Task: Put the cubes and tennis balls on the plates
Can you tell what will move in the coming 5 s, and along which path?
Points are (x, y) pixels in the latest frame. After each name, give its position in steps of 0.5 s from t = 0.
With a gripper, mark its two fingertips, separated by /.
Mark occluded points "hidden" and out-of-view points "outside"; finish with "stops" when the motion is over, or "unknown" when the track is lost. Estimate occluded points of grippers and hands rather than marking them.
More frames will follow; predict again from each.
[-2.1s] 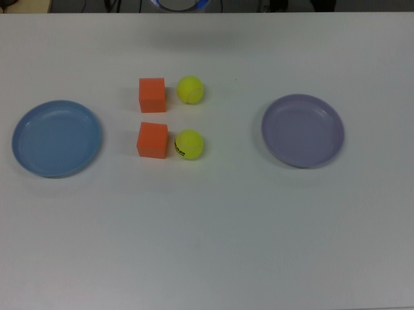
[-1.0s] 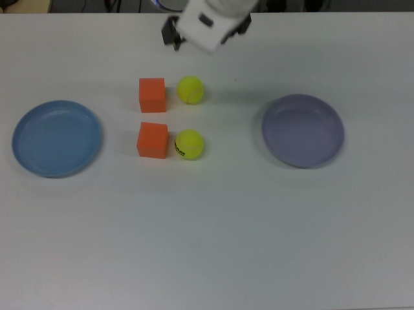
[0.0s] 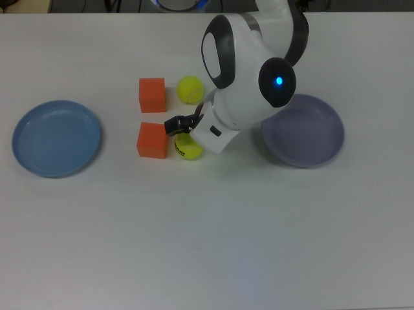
yellow tennis ball with black logo: (190, 145) (190, 145) (193, 145) (158, 131) hidden (78, 119) hidden hidden (80, 119) stops
blue plate: (57, 139) (57, 139) (57, 139) (57, 139) (57, 139) (61, 143) (65, 145) stops
gripper: (176, 133)/(210, 129) (178, 138)/(210, 133) (184, 145)/(207, 141) (167, 136)/(194, 136) (62, 110)/(92, 119) (68, 118)/(94, 124) (61, 118)/(98, 126) (62, 110)/(104, 116) (134, 76)/(172, 73) (168, 67)/(201, 60) (180, 74)/(209, 66)

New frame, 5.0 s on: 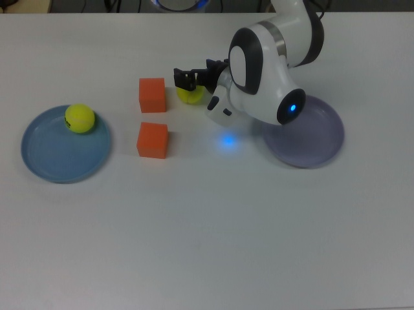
plain yellow tennis ball: (191, 90) (191, 90) (186, 94) (186, 98) (183, 106) (128, 129) (71, 151) (69, 157) (60, 165) (57, 165) (57, 165)
gripper: (180, 74)/(209, 66) (182, 80)/(209, 71) (166, 91)/(194, 84) (173, 92)/(191, 87) (175, 101)/(193, 97) (107, 123)/(131, 126) (60, 147)/(84, 151) (62, 146)/(87, 150) (59, 142)/(99, 148) (94, 122)/(136, 127) (133, 103)/(174, 103)

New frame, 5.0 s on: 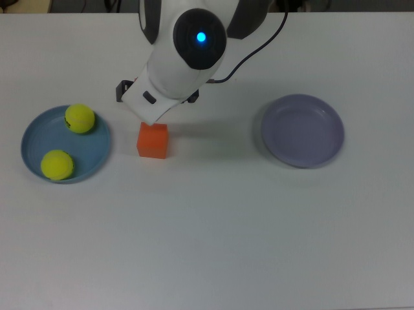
orange cube: (153, 140) (153, 140) (153, 140) (153, 140) (153, 141) (154, 144) (198, 144) (269, 137) (304, 130) (303, 138) (303, 138)
gripper: (135, 102)/(175, 103) (146, 99)/(187, 98) (147, 98)/(189, 98) (151, 114)/(191, 114) (142, 133)/(177, 133) (135, 139)/(165, 140) (175, 146)/(201, 146) (278, 127)/(299, 122) (292, 129)/(309, 123) (295, 128)/(325, 122) (210, 91)/(241, 91)

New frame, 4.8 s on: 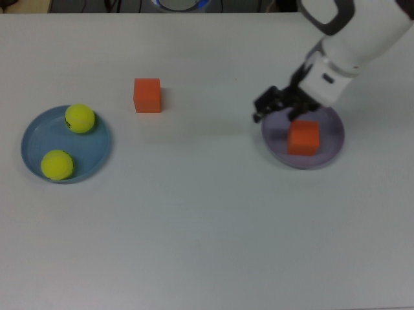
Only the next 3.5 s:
orange cube: (148, 96) (148, 96) (148, 96) (147, 96) (149, 98) (184, 110) (260, 114) (305, 102)
gripper: (254, 117)/(286, 116) (172, 86)/(206, 85) (146, 84)/(179, 83) (134, 90)/(165, 88) (136, 94)/(160, 92) (158, 100)/(182, 99) (249, 114)/(271, 111) (297, 98)/(316, 94)

